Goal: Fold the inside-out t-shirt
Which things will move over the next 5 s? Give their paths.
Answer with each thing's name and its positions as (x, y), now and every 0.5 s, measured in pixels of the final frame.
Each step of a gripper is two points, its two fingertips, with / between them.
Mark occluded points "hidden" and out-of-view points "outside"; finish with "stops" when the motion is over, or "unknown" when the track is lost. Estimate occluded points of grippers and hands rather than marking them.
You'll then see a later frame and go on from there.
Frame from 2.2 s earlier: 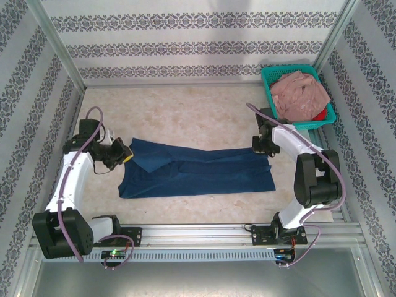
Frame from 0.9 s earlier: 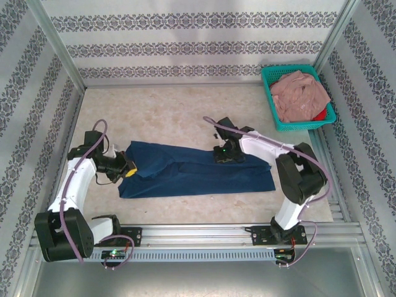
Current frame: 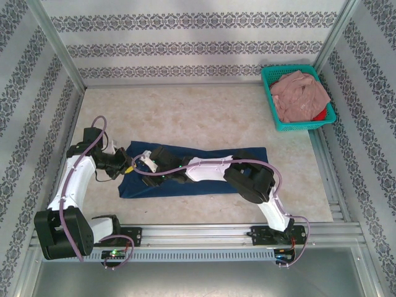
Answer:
robot's left gripper: (134, 167)/(135, 166) (134, 166)/(134, 166) (134, 166)/(134, 166) (134, 165)/(134, 165) (134, 166)/(134, 165) (134, 166)/(134, 165) (134, 166)/(134, 165) (134, 166)/(134, 165) (135, 177)/(135, 176) (118, 172)/(132, 161) (123, 166)/(141, 156)
robot's right gripper: (146, 179)/(151, 173) (152, 174)/(152, 173) (152, 170)/(152, 170) (149, 172)/(153, 169) (150, 176)/(154, 172) (153, 174)/(154, 172) (154, 172)/(154, 172) (157, 173)/(158, 173) (165, 181)/(166, 180) (169, 174)/(176, 168) (175, 168)/(184, 163)

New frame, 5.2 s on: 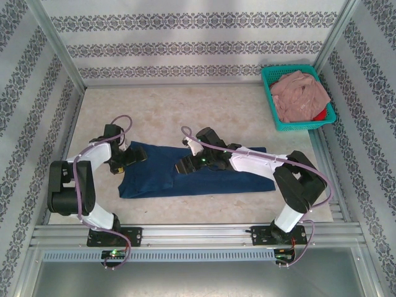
navy blue t-shirt: (192, 171) (194, 171) (199, 171) (181, 167) (170, 164) (178, 164) (184, 164) (187, 165) (190, 166) stops
robot's left gripper: (125, 168)/(143, 160) (137, 168)/(150, 163) (159, 170)/(159, 170) (137, 161)/(138, 160) (121, 143)/(121, 143) (164, 147)/(165, 148) (177, 153)/(177, 153) (180, 156)/(181, 156) (203, 160)/(213, 161) (186, 152)/(201, 151) (188, 175)/(197, 174)
robot's right gripper: (177, 168)/(186, 163) (178, 167)/(186, 163) (179, 167)/(188, 163) (203, 156)/(213, 154) (228, 154)/(239, 156) (228, 157)/(239, 158) (228, 160)/(239, 161) (228, 160)/(240, 161) (238, 160)/(250, 162) (219, 159)/(232, 159) (213, 150)/(217, 151)

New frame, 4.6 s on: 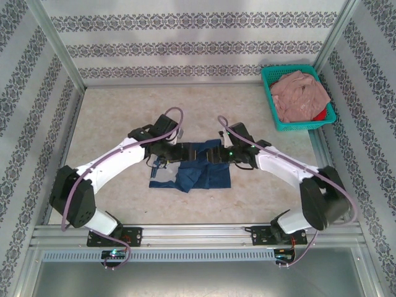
navy blue t-shirt: (191, 166) (191, 166) (197, 165) (199, 165) (199, 165) (199, 164) (200, 164) (201, 165) (202, 168) (202, 173) (202, 176)
robot's left gripper: (177, 160)/(193, 158) (195, 173)/(200, 173) (223, 177)/(228, 179) (210, 164)/(222, 169) (176, 156)/(190, 156) (171, 162)/(186, 161) (173, 164)/(187, 164) (171, 175)/(185, 175) (191, 196)/(203, 201) (182, 139)/(197, 141) (190, 140)/(203, 144)
robot's right gripper: (211, 157)/(224, 156) (216, 147)/(218, 147) (221, 138)/(227, 140) (229, 154)/(240, 156) (225, 178)/(234, 179) (231, 170)/(231, 170) (234, 170)/(240, 171) (225, 168)/(229, 168) (220, 143)/(224, 143) (232, 157)/(246, 161) (228, 164)/(241, 167)

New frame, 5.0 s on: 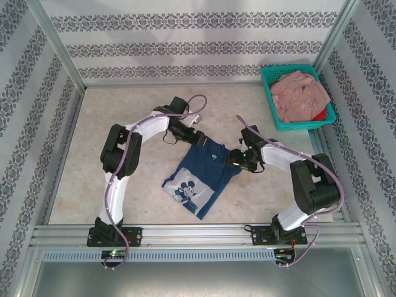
navy blue t-shirt: (202, 176) (202, 176) (201, 173) (200, 168) (198, 158) (196, 127) (195, 110) (199, 140) (203, 147) (204, 146) (205, 144)
robot's left gripper: (190, 140)/(203, 144) (194, 142)/(200, 143) (197, 142)/(197, 142) (181, 138)/(181, 138) (179, 130)/(179, 130) (176, 107)/(176, 107) (171, 85)/(171, 85) (181, 146)/(181, 147) (177, 133)/(177, 133) (164, 133)/(175, 131) (171, 152)/(186, 146)
robot's right gripper: (228, 164)/(241, 167) (233, 165)/(240, 167) (230, 158)/(231, 159) (226, 142)/(227, 142) (219, 130)/(220, 130) (216, 105)/(216, 105) (217, 86)/(218, 86) (213, 143)/(214, 143) (222, 124)/(223, 124) (222, 124)/(229, 125) (222, 136)/(231, 137)

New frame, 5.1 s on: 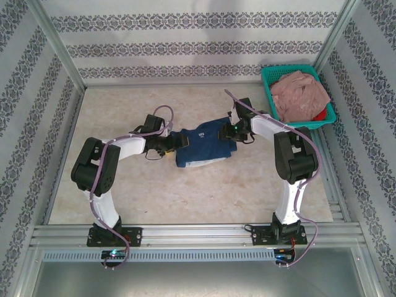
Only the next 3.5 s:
navy blue t-shirt: (205, 144) (175, 133) (145, 122) (117, 115) stops
robot's left gripper: (174, 150)/(187, 145) (186, 140)/(187, 140) (131, 116)/(132, 116) (89, 108)/(101, 109) (89, 115)/(112, 109) (109, 145)/(130, 142) (116, 143)/(137, 142) (116, 141)/(137, 141)
robot's right gripper: (221, 137)/(230, 138) (221, 134)/(230, 136) (224, 125)/(234, 126) (225, 127)/(235, 129) (243, 130)/(263, 129) (264, 144)/(287, 146) (260, 140)/(282, 142) (260, 135)/(282, 137)

